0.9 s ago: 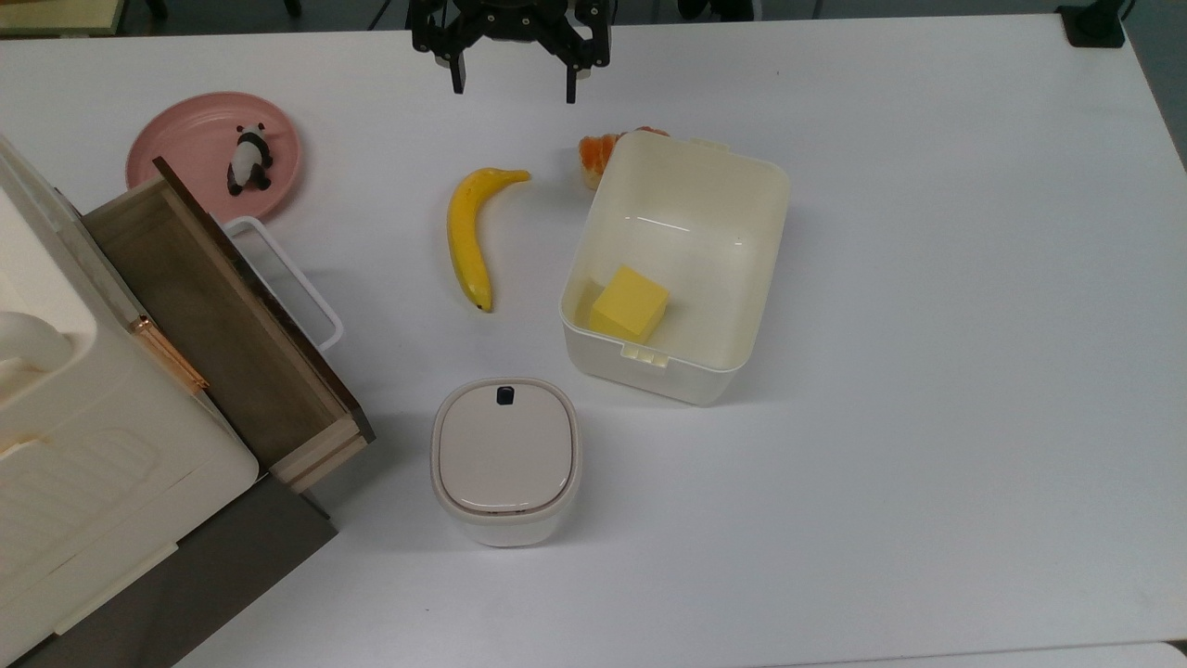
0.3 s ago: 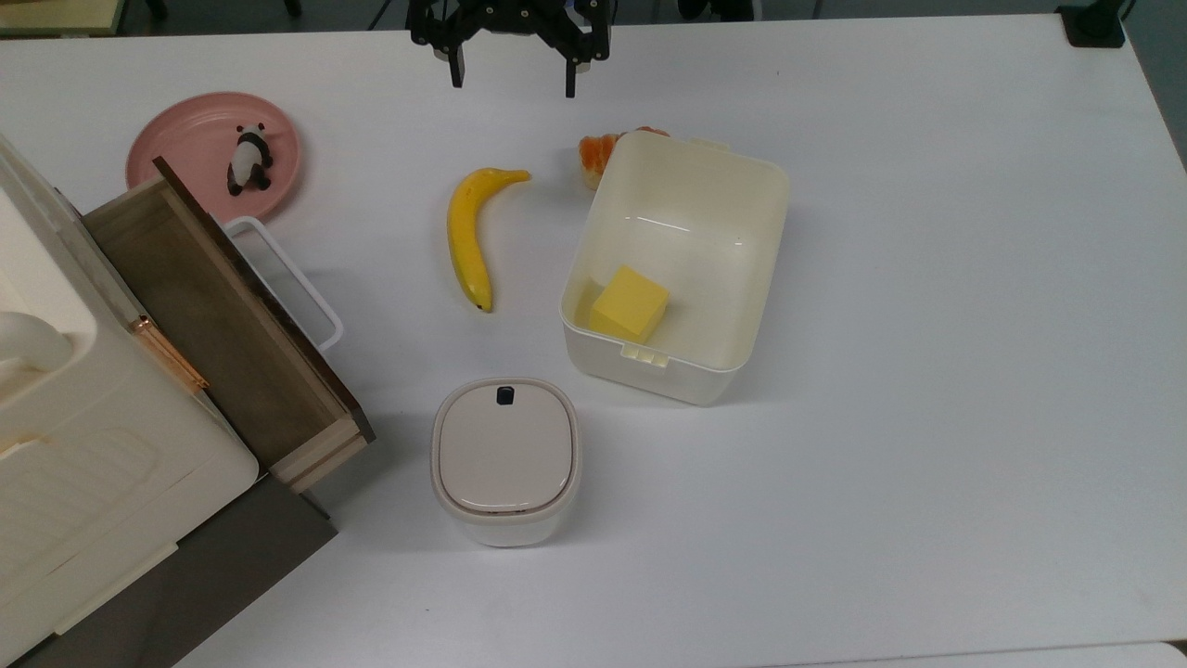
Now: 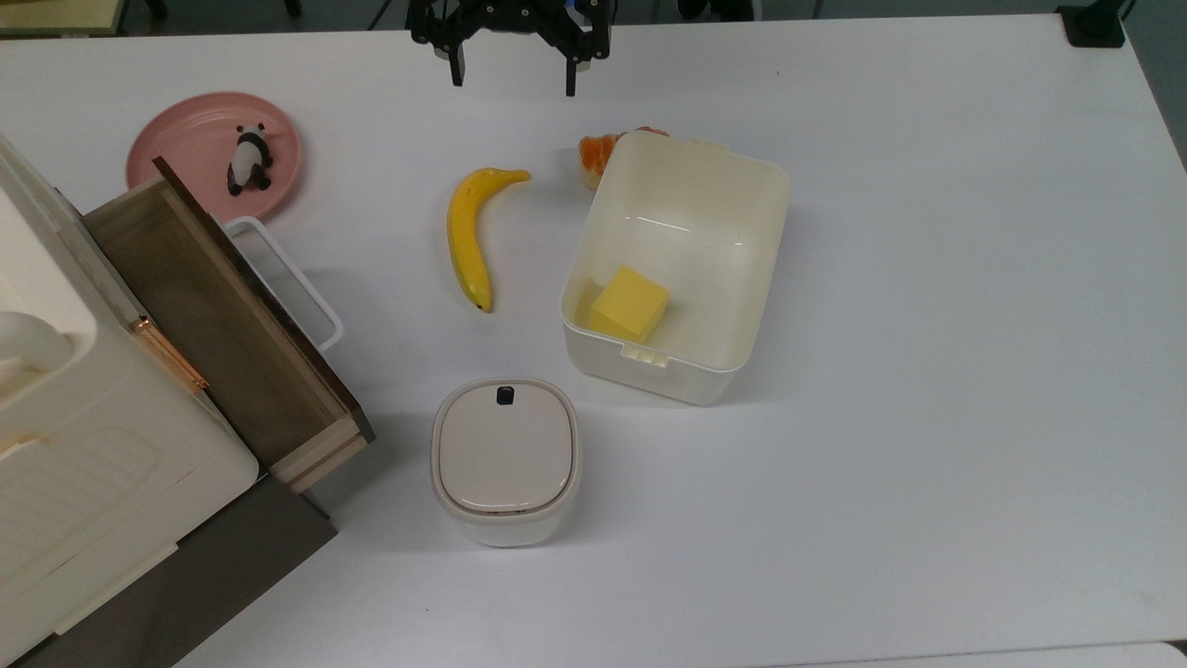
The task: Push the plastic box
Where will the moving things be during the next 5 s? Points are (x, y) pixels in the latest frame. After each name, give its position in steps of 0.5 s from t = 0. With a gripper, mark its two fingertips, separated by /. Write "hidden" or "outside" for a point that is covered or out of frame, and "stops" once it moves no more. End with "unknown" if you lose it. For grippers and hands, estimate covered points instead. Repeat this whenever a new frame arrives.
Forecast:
gripper: (465, 79)/(566, 88) (467, 77)/(568, 85) (468, 86)/(567, 71) (487, 124)/(558, 75) (520, 195)/(570, 135) (539, 229)/(582, 169) (544, 231)/(578, 167) (533, 231)/(565, 167) (537, 240)/(568, 175) (538, 244)/(570, 180) (551, 253)/(585, 189)

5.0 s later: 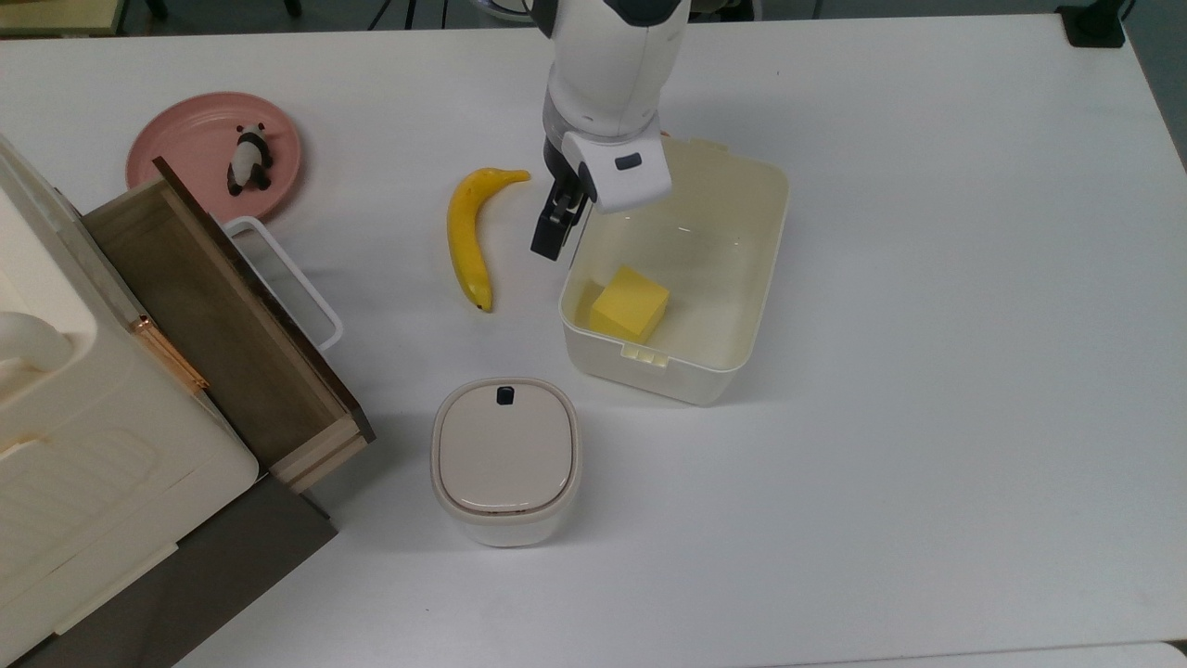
cream plastic box: (675, 265) (685, 272) (709, 283) (733, 292) (759, 299) (770, 302) stops
yellow block: (629, 306) (636, 311) (658, 320) (680, 328) (703, 336) (712, 340) stops
gripper: (551, 253)/(584, 189) (564, 263)/(598, 199) (588, 274)/(618, 210) (612, 285)/(640, 220) (638, 297)/(664, 232) (648, 305)/(675, 241) (627, 297)/(660, 233) (485, 155)/(549, 100) (460, 105)/(561, 89) (448, 66)/(551, 80) (441, 58)/(545, 71)

